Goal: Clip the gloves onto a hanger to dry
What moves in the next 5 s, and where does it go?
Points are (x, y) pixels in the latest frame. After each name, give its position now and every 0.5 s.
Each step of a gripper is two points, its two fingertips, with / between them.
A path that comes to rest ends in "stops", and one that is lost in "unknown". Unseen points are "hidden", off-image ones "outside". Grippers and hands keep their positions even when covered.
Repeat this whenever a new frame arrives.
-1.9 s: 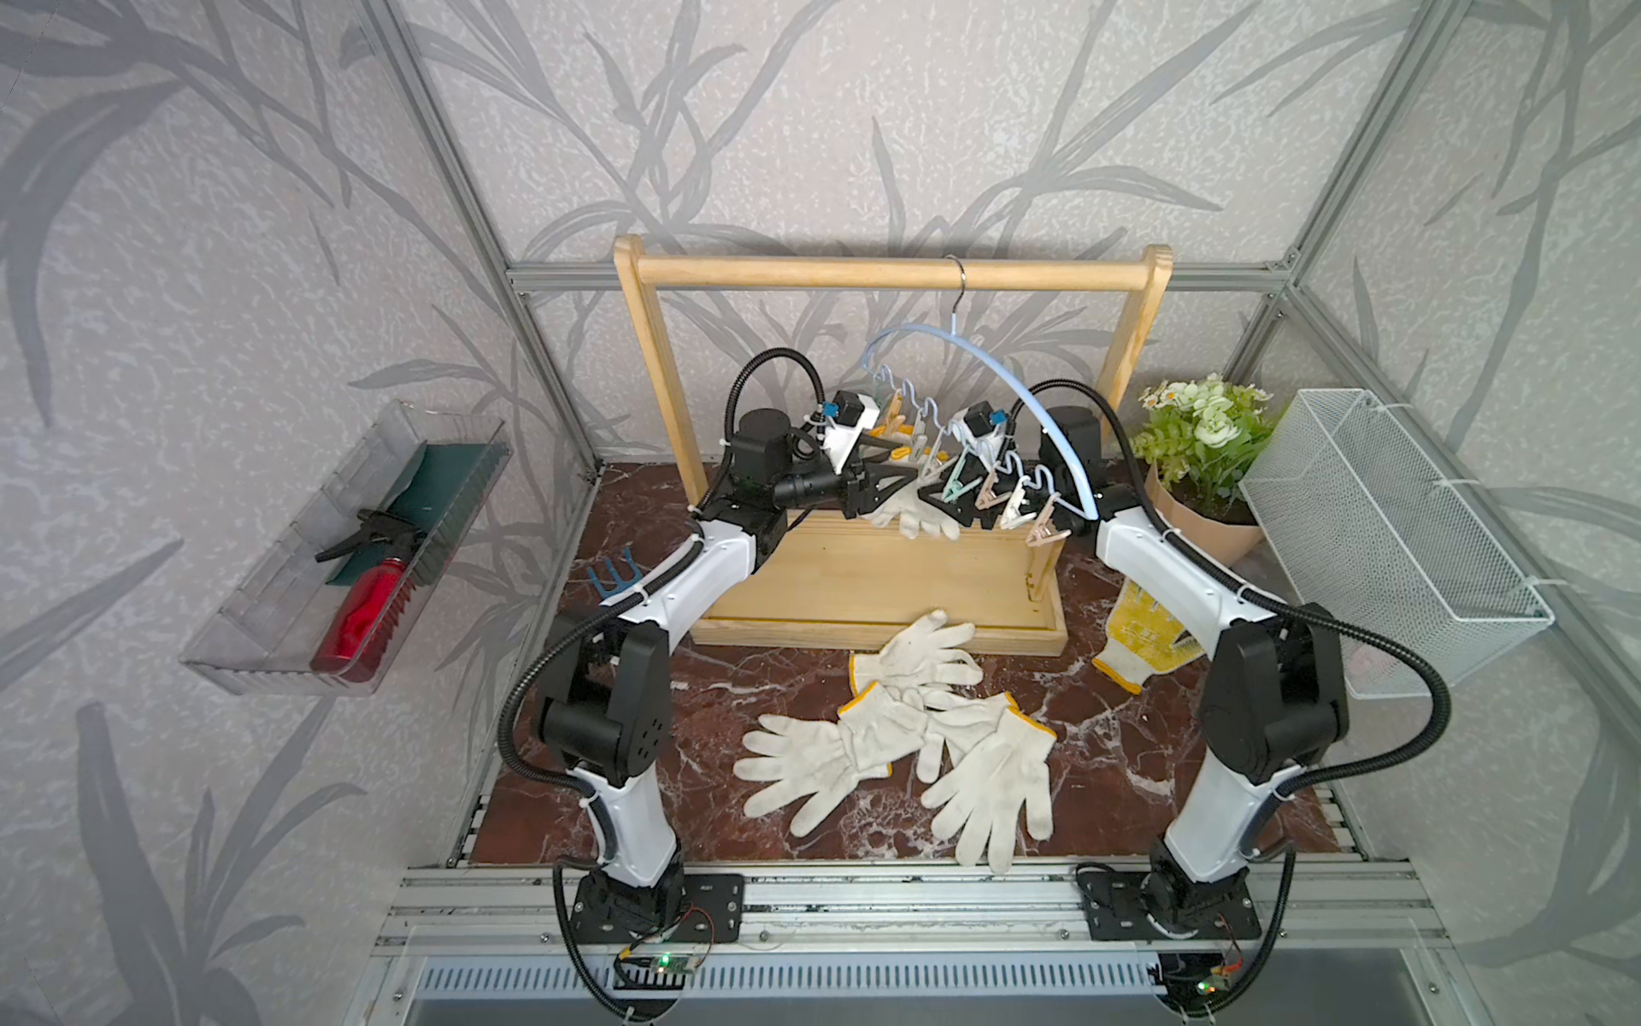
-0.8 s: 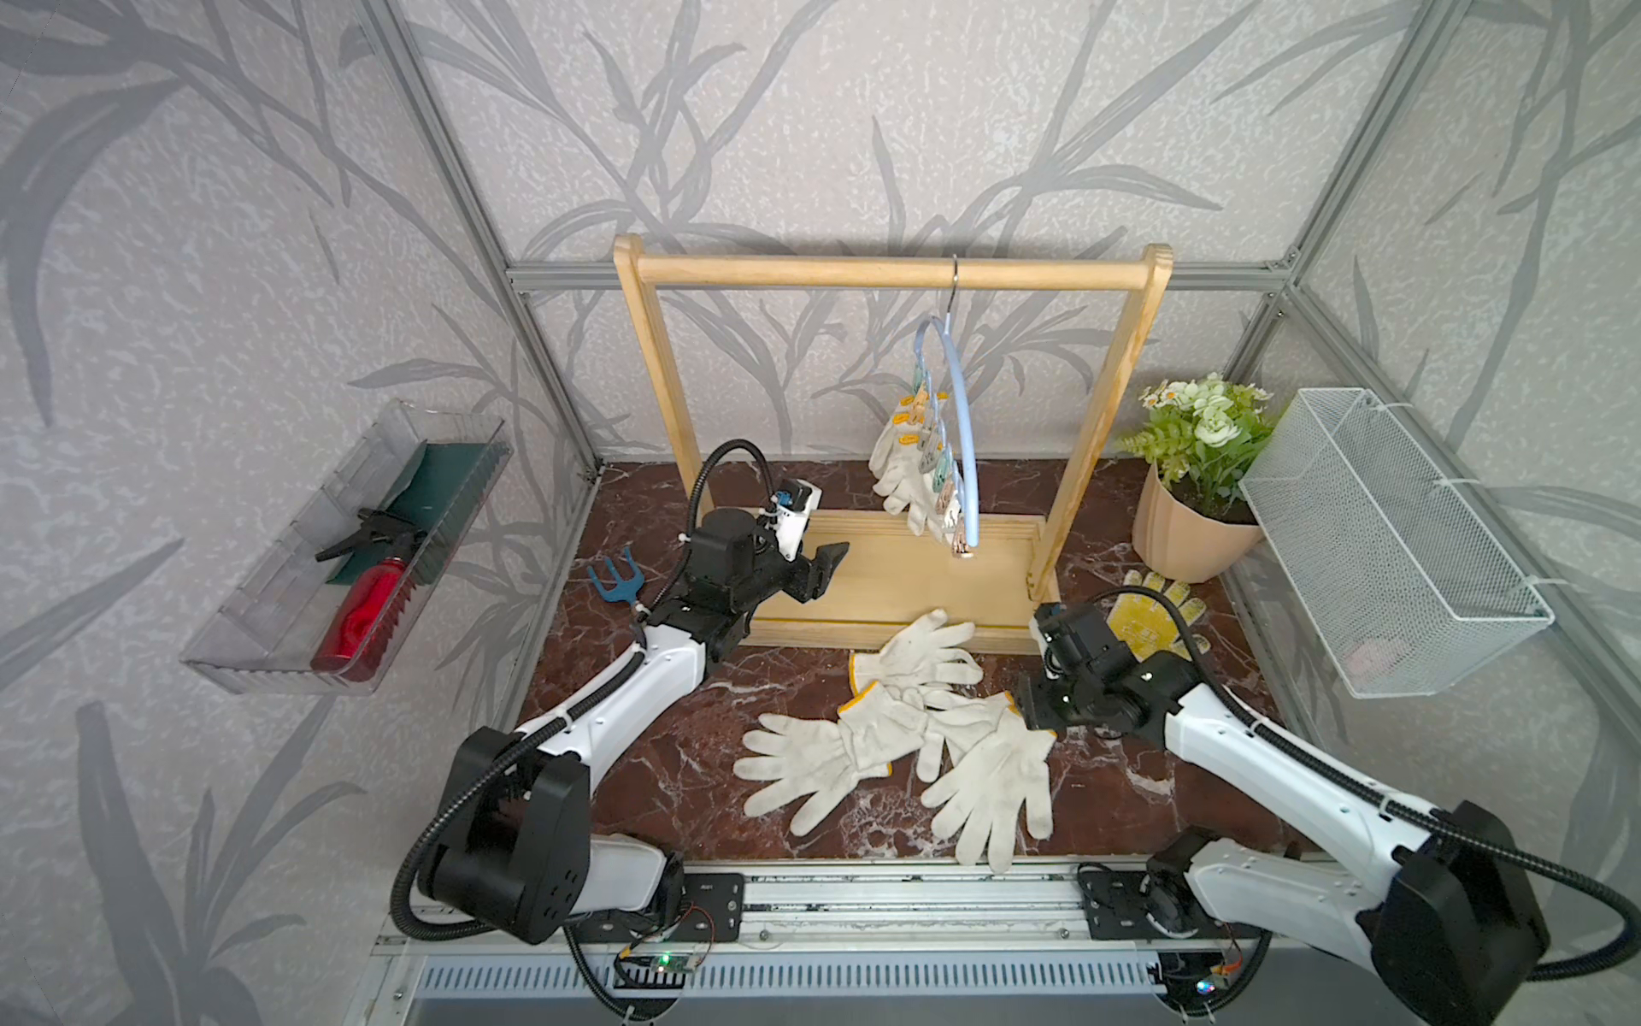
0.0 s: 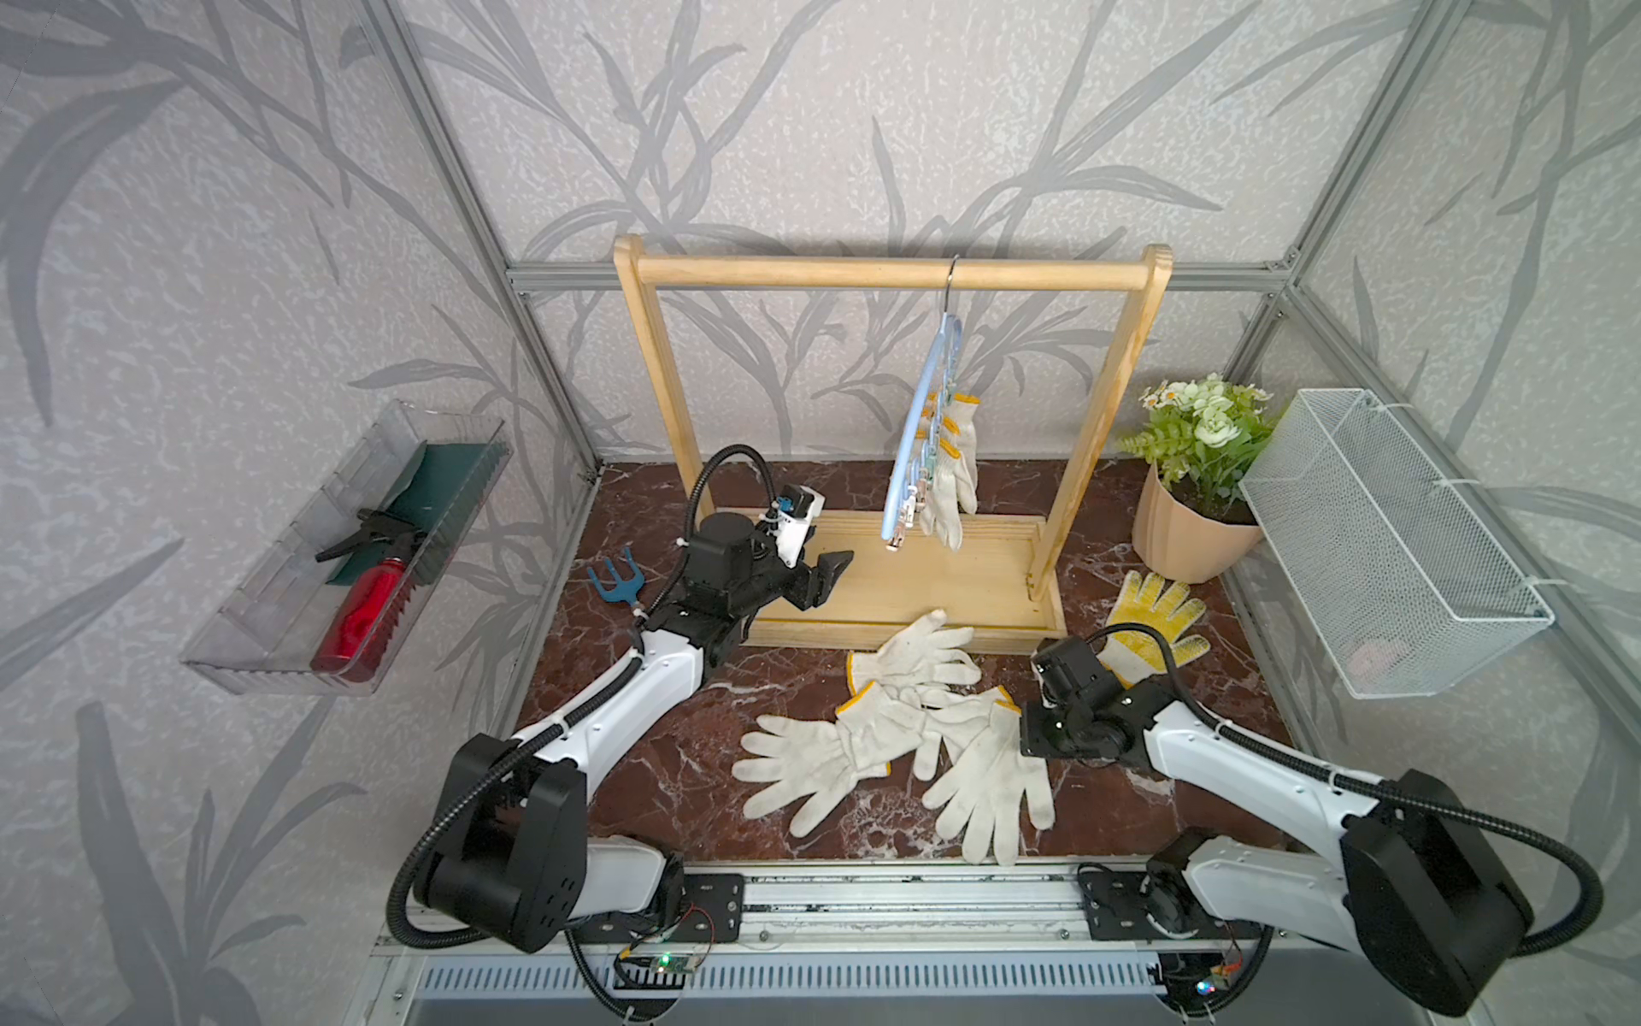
white glove with yellow cuff: (992, 775) (967, 708) (923, 664) (903, 641) (892, 636) (895, 639) (896, 637) (898, 635) (901, 632) (916, 623) (949, 600)
white glove with yellow cuff: (954, 454) (967, 454) (967, 454) (964, 454) (961, 454) (956, 454) (948, 453) (939, 451) (929, 450) stops
robot's left gripper: (816, 532)/(851, 555) (863, 577)/(883, 606) (880, 577)/(893, 605) (883, 584)/(892, 605) (886, 589)/(887, 590) (890, 594)/(890, 595) (889, 593)/(889, 594) (890, 589)/(891, 590) (893, 586)/(893, 587) (891, 578)/(895, 588) (882, 479)/(893, 497)
robot's right gripper: (1027, 735)/(1030, 736) (975, 658)/(977, 657) (920, 606)/(922, 604) (913, 595)/(914, 594) (898, 605)/(909, 585) (896, 594)/(902, 575) (903, 591)/(907, 578) (912, 582)/(913, 580) (908, 586)/(911, 575) (913, 578)/(914, 575) (966, 553)/(968, 552)

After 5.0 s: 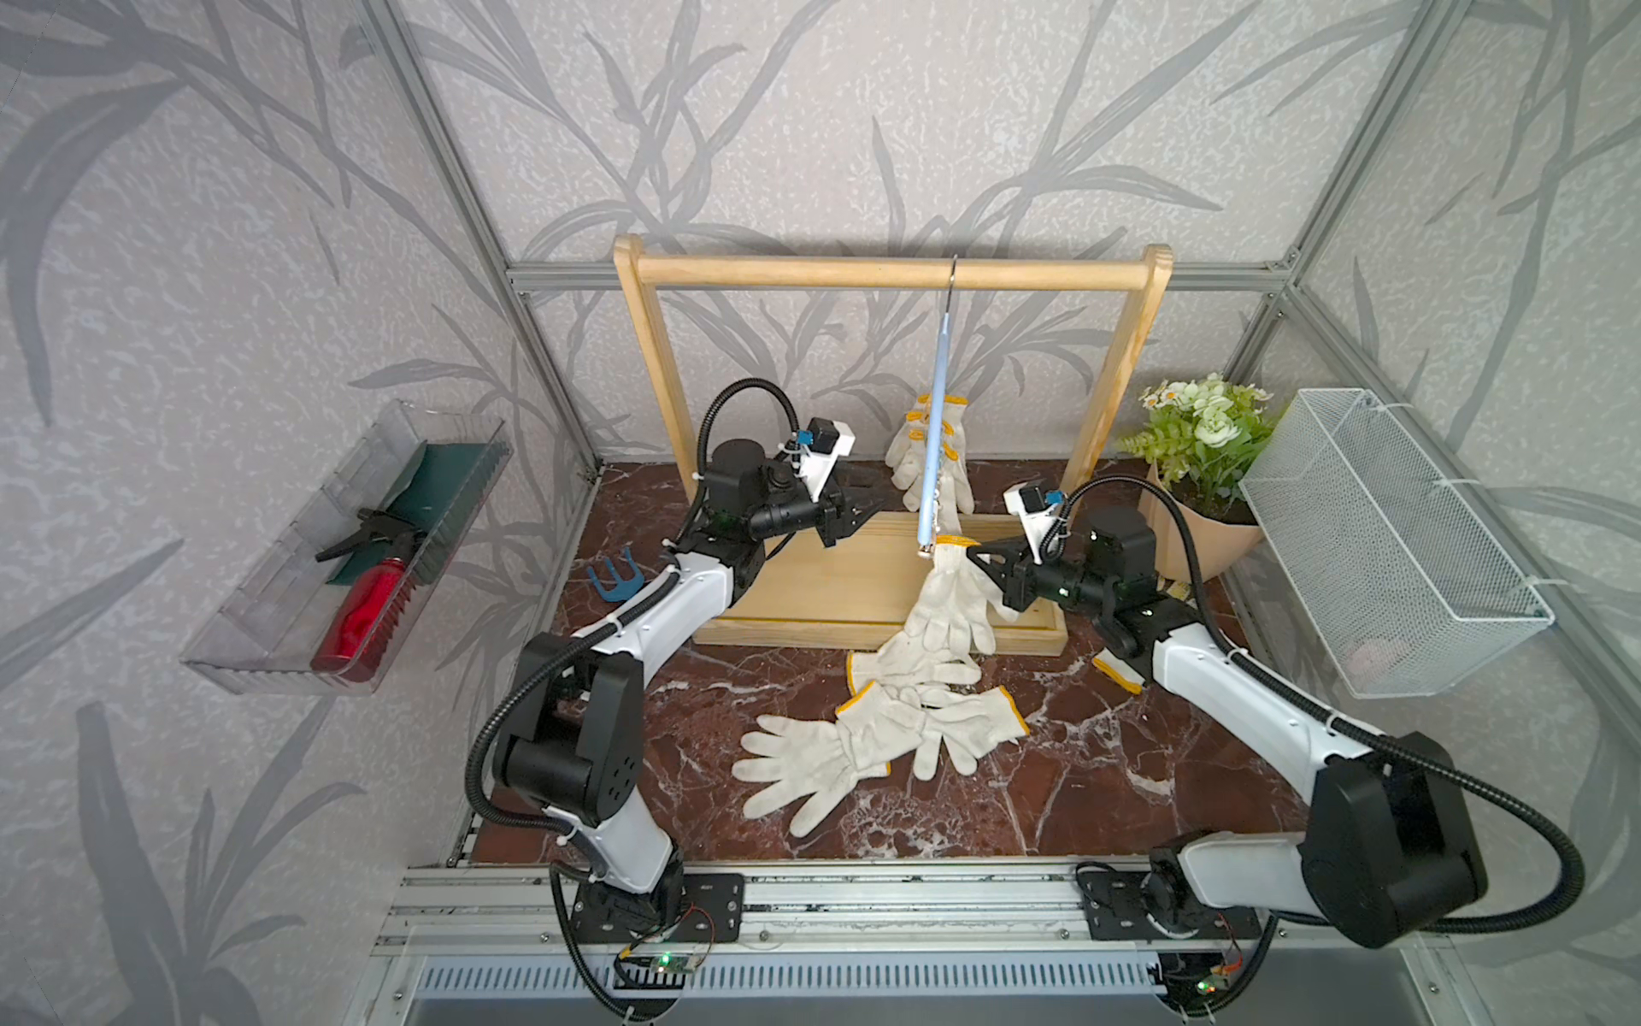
white glove with yellow cuff: (951, 598) (956, 546) (959, 523) (954, 500) (940, 496) (933, 496) (932, 499) stops
robot's left gripper: (882, 478)/(893, 496) (890, 464)/(900, 482) (905, 454)/(915, 471) (911, 446)/(922, 463) (907, 444)/(918, 461) (912, 447)/(920, 463) (916, 456)/(923, 471) (898, 450)/(909, 464) (926, 468)/(936, 483) (916, 463)/(927, 478) (926, 455)/(938, 472)
robot's right gripper: (967, 552)/(969, 551) (968, 503)/(971, 502) (971, 478)/(973, 477) (966, 455)/(968, 454) (948, 451)/(951, 450) stops

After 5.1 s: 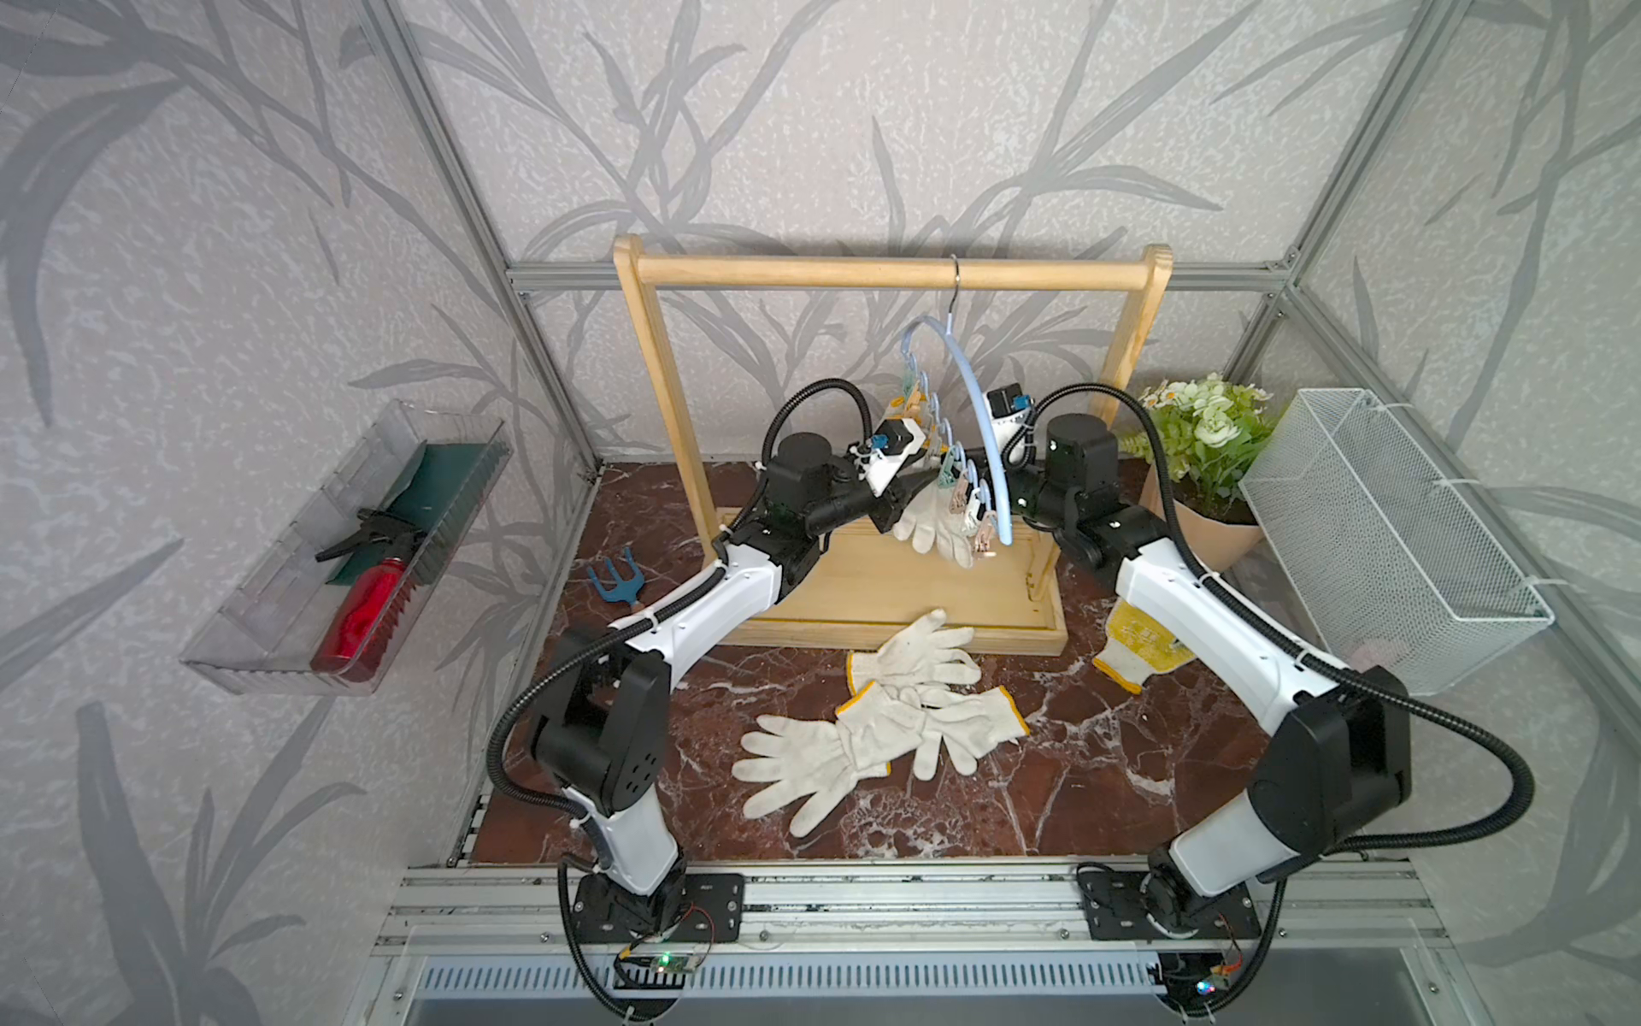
white glove with yellow cuff: (938, 510) (938, 513) (938, 513) (938, 513) (938, 516) (938, 518) (938, 520) (939, 522) (941, 523) (935, 536) (927, 546)
robot's right gripper: (944, 458)/(946, 457) (944, 460)/(946, 459) (944, 464)/(946, 463) (943, 464)/(946, 463) (944, 464)/(946, 463) (944, 467)/(946, 466) (944, 469)/(946, 468) (944, 473)/(946, 472) (948, 471)/(951, 470) (945, 483)/(947, 481) (937, 503)/(938, 501)

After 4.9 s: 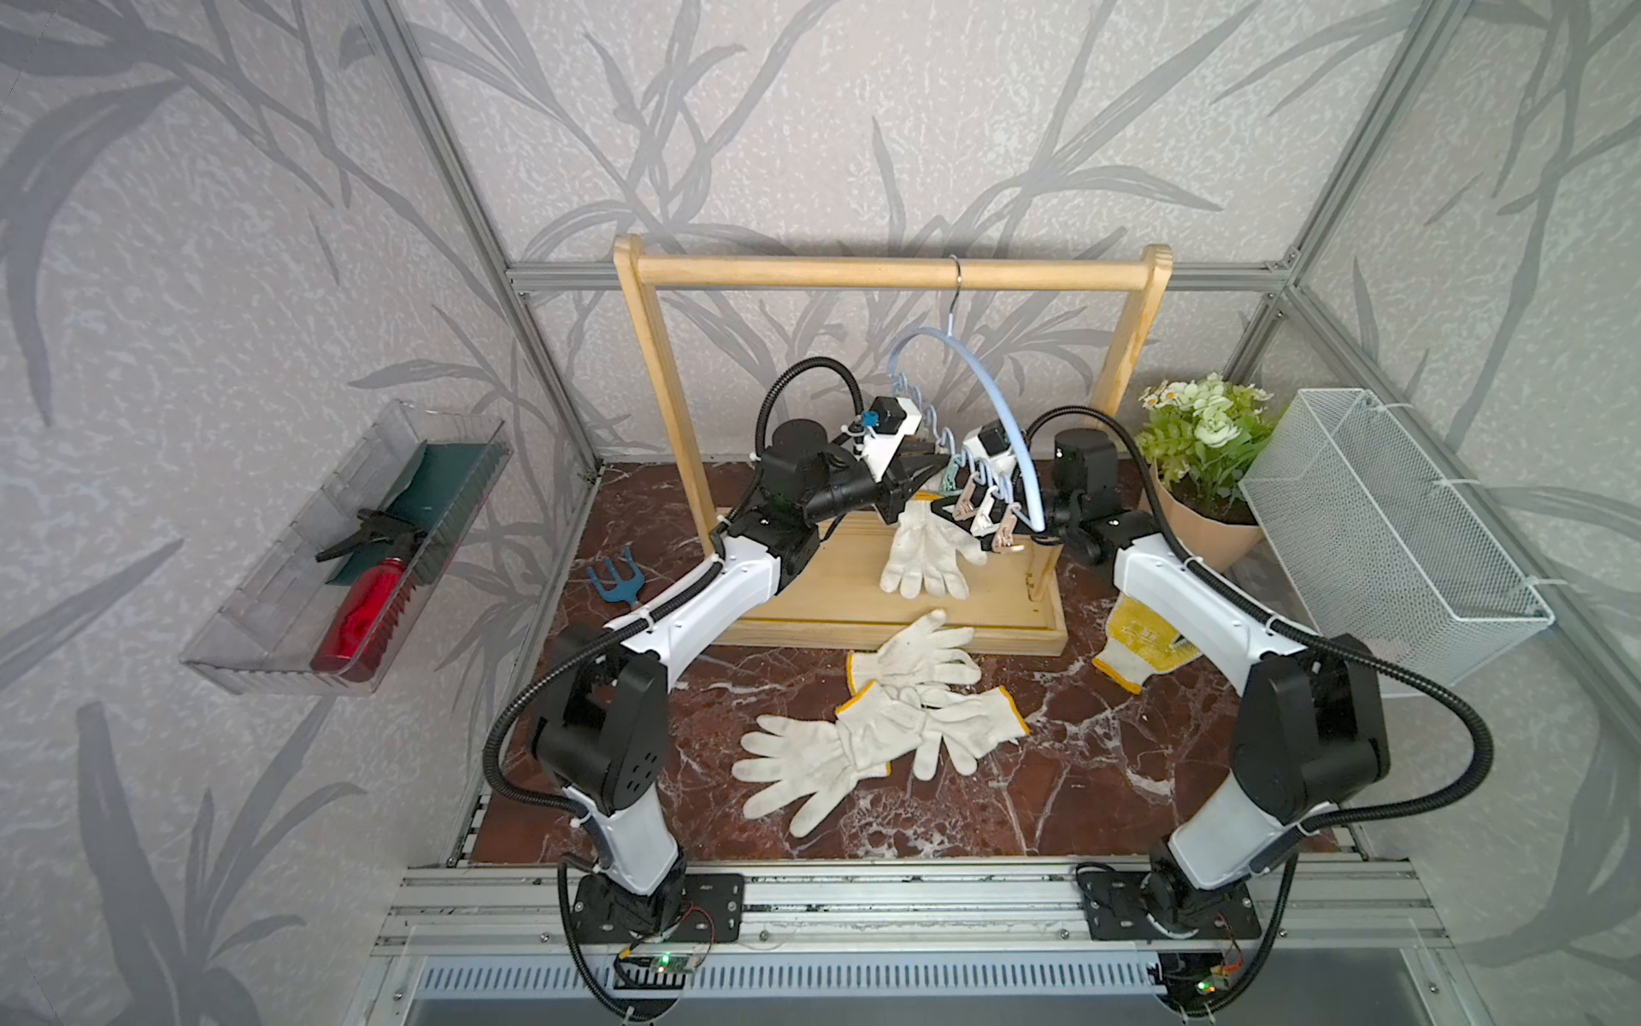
blue clip hanger: (969, 421) (946, 423) stops
white glove with yellow cuff: (928, 549) (923, 536) (920, 539) (926, 539) (930, 527) (927, 518) (916, 514) stops
robot's left gripper: (943, 451)/(948, 458) (935, 455)/(938, 461) (933, 456)/(936, 462) (932, 456)/(935, 462) (932, 456)/(935, 462) (932, 453)/(939, 468) (914, 456)/(929, 482) (871, 468)/(896, 495) (830, 514)/(861, 536) (807, 532)/(841, 548) (797, 562)/(831, 577)
robot's right gripper: (933, 505)/(934, 504) (939, 494)/(940, 492) (940, 492)/(940, 490) (942, 489)/(942, 487) (944, 481)/(945, 479) (944, 476)/(945, 474) (944, 482)/(946, 474) (954, 531)/(967, 514) (944, 620)/(963, 602) (894, 724)/(911, 701) (862, 688)/(878, 668)

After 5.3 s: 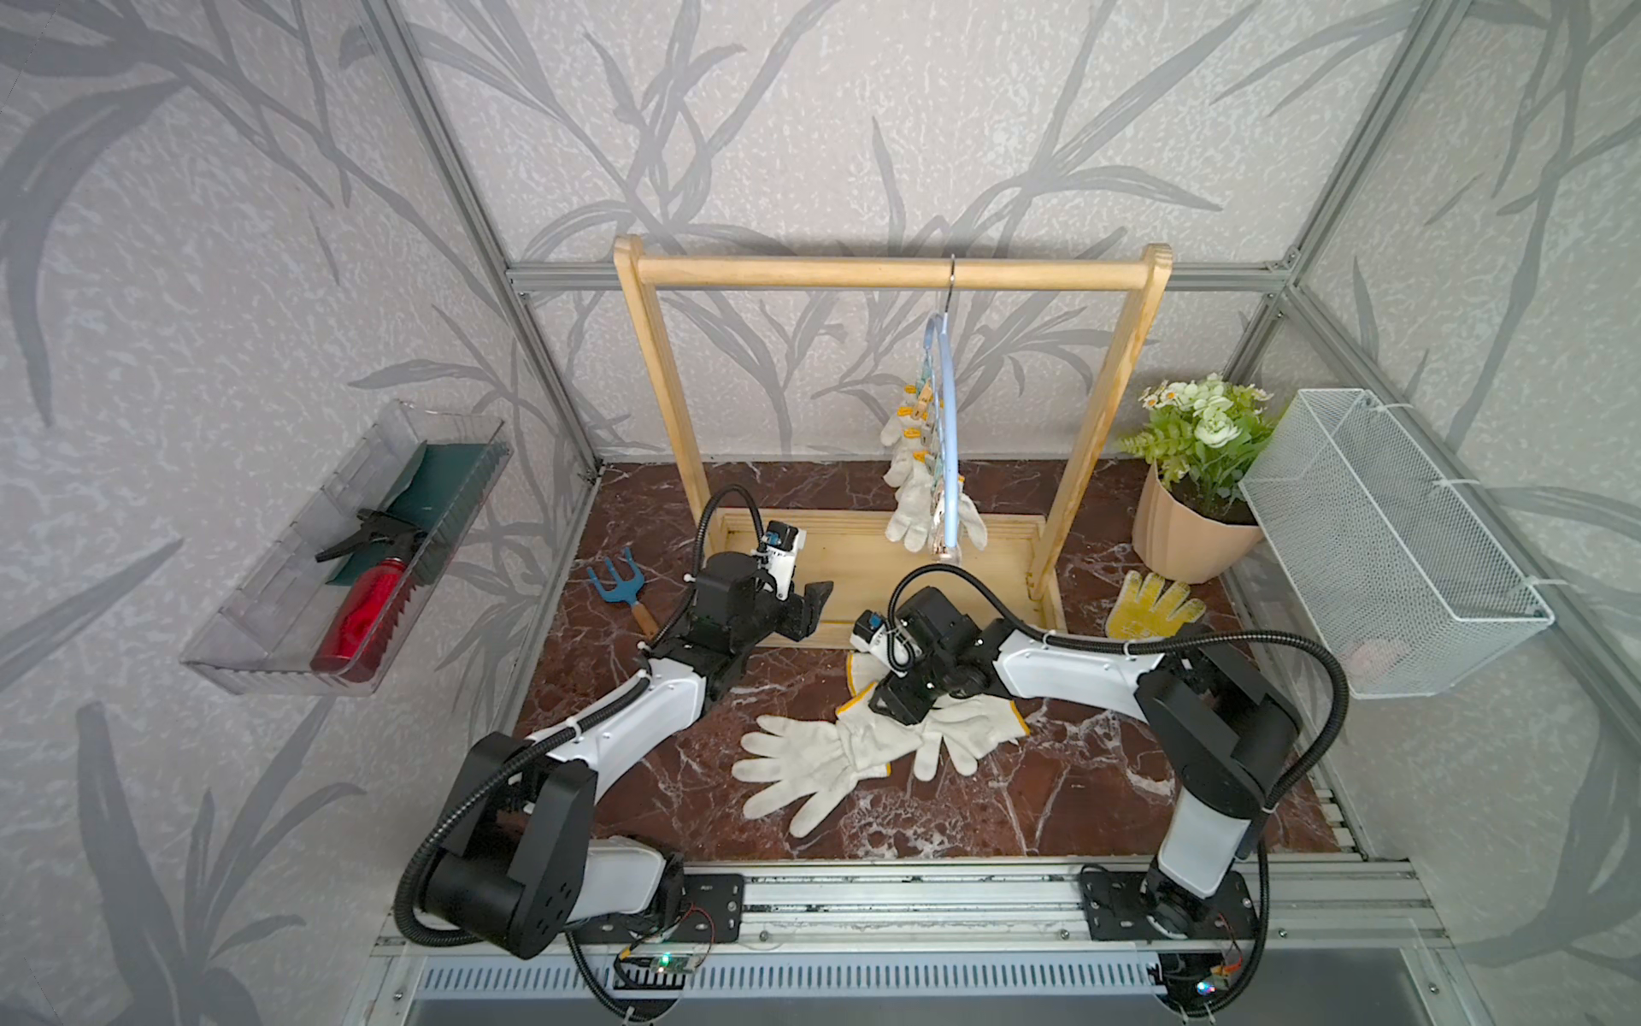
white glove with yellow cuff: (887, 731) (898, 719) (904, 680) (899, 657) (901, 650) (903, 651) (903, 652) (918, 641) (932, 622) (937, 606) (938, 601)
robot's left gripper: (795, 572)/(830, 586) (817, 588)/(848, 606) (856, 616)/(875, 640) (868, 617)/(881, 638) (881, 611)/(881, 612) (884, 617)/(884, 618) (884, 615)/(884, 616) (884, 601)/(889, 612) (902, 505)/(910, 532) (916, 477)/(921, 501) (914, 475)/(923, 498)
robot's right gripper: (872, 708)/(888, 688) (889, 698)/(890, 696) (909, 646)/(910, 644) (905, 629)/(906, 626) (905, 624)/(913, 606) (898, 621)/(904, 602) (898, 611)/(900, 605) (914, 597)/(915, 596) (953, 576)/(955, 575) (959, 544)/(960, 543) (957, 548)/(958, 547)

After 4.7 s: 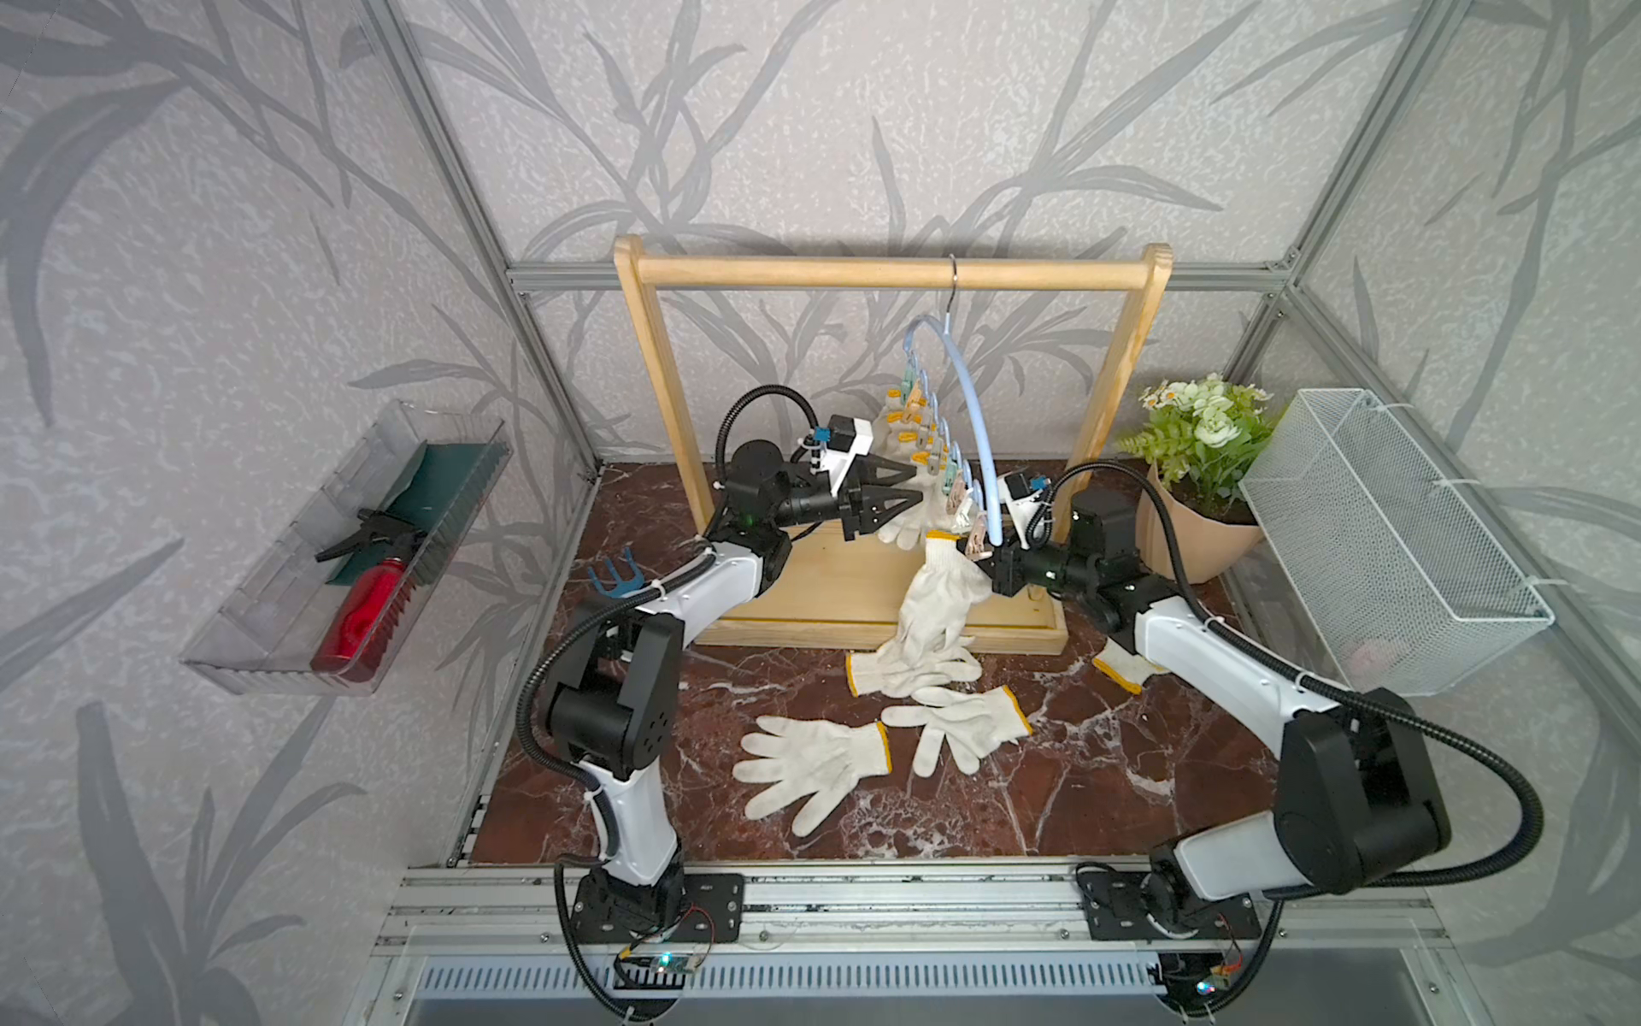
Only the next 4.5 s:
robot's left gripper: (915, 471)/(921, 495) (917, 476)/(927, 499) (928, 476)/(937, 500) (947, 472)/(955, 497) (956, 471)/(964, 500) (966, 468)/(977, 500) stops

